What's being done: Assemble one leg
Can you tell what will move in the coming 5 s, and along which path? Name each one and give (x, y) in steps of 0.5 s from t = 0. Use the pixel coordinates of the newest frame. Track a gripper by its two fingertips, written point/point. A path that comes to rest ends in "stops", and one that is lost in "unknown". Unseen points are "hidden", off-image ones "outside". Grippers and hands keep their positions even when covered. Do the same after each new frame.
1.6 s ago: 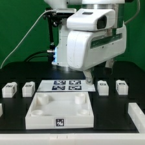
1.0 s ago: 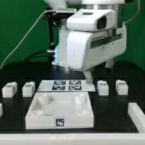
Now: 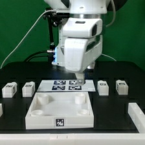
white square tabletop: (60, 109) (60, 109) (60, 109) (60, 109) (60, 109) (60, 109) (61, 110) (66, 112) (85, 116) (101, 120) (102, 120)
gripper: (81, 83)/(89, 76) (81, 85)/(86, 77) (74, 86)/(73, 79) (70, 95)/(69, 86) (67, 101)/(66, 91) (67, 101)/(67, 93) (67, 97)/(67, 96) (69, 98)/(69, 97) (91, 103)/(91, 102) (103, 105)/(103, 104) (102, 108)/(100, 101)

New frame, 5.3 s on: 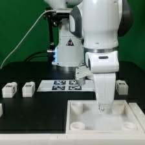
gripper: (103, 110)/(100, 100) (106, 102)/(104, 92) (103, 93)/(103, 85) (97, 92)/(111, 86) (111, 89)/(133, 86) (114, 89)/(136, 86) (112, 90)/(132, 88) (112, 87)/(132, 85) (117, 88)/(136, 86) (116, 90)/(134, 88) (115, 90)/(130, 89)

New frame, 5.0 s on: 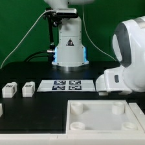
white table leg with tags: (122, 87) (123, 87) (123, 77) (124, 73) (123, 73) (121, 72) (118, 72) (116, 75) (116, 80) (121, 91) (123, 97)
gripper: (115, 90)/(130, 89) (119, 90)/(127, 89) (119, 84)/(127, 84) (119, 72)/(128, 71) (118, 74)/(127, 73) (116, 66)/(126, 64) (112, 67)/(122, 66) (110, 74)/(121, 72) (110, 75)/(121, 73) (117, 84)/(129, 82) (116, 90)/(129, 88)

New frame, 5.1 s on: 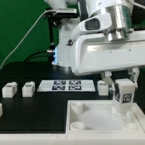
white table leg with tags: (123, 98) (128, 105) (133, 111) (133, 112) stops
gripper: (117, 92)/(129, 90) (122, 98)/(134, 96) (127, 105)/(139, 102) (127, 108)/(139, 105) (119, 105)/(143, 101) (117, 106)/(144, 101) (124, 97)/outside (124, 97)/outside (121, 99)/outside (117, 107)/(144, 99) (121, 107)/(144, 100)

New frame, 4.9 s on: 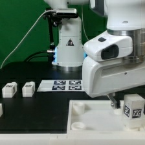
gripper: (119, 107)/outside (124, 106)/(136, 102) (123, 105)/(137, 104) (129, 104)/(142, 107) (131, 102)/outside (122, 105)/outside (118, 113)/(143, 103) (122, 111)/(142, 103) (126, 109)/(137, 105) (126, 108)/(140, 108) (129, 106)/(141, 110)

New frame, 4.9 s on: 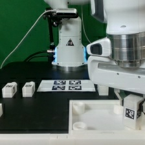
gripper: (128, 107)/(141, 110) (129, 106)/(144, 111) (121, 107)/outside (121, 112)/outside (124, 112)/(144, 105) (127, 110)/(140, 107) (127, 109)/(141, 111) (131, 107)/(141, 112) (125, 105)/outside (120, 108)/outside (121, 111)/(144, 109)

